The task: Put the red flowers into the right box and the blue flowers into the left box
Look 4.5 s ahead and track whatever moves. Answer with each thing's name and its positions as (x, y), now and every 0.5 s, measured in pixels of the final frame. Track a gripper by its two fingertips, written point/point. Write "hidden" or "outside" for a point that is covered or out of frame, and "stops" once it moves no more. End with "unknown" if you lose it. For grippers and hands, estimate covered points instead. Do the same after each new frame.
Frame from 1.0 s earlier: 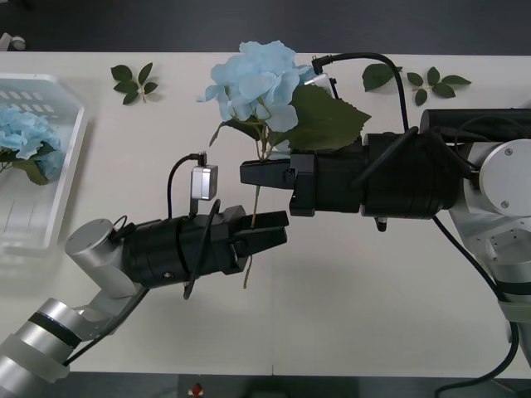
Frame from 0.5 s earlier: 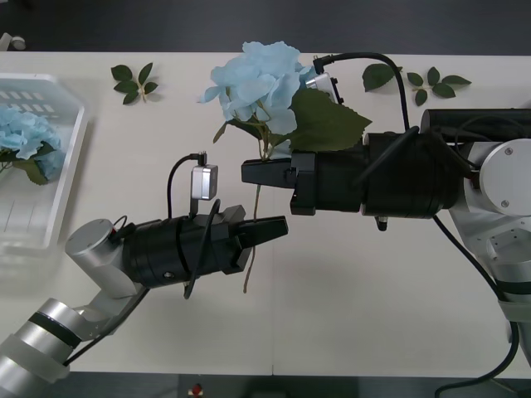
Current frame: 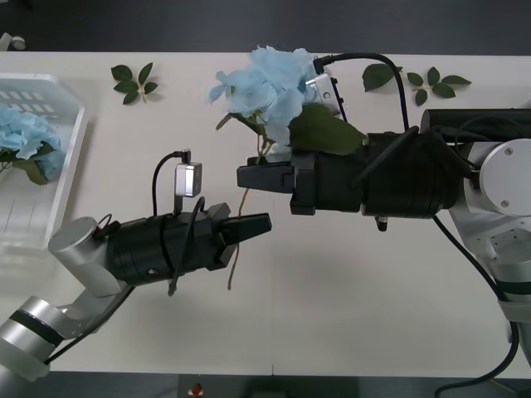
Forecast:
blue flower with stem: (280, 111) (170, 62) (56, 48) (5, 71) (3, 109) (30, 135) (69, 171) (87, 207) stops
robot's left gripper: (270, 221)/(270, 221) (184, 167)/(184, 167) (29, 131)/(29, 131) outside outside outside outside outside (43, 168)/(38, 133) (128, 230)/(139, 190)
robot's right gripper: (238, 172)/(246, 165) (230, 178)/(251, 160) (245, 161)/(265, 146) (324, 142)/(338, 135) (475, 184)/(443, 149) outside/(510, 170) outside/(510, 174) stops

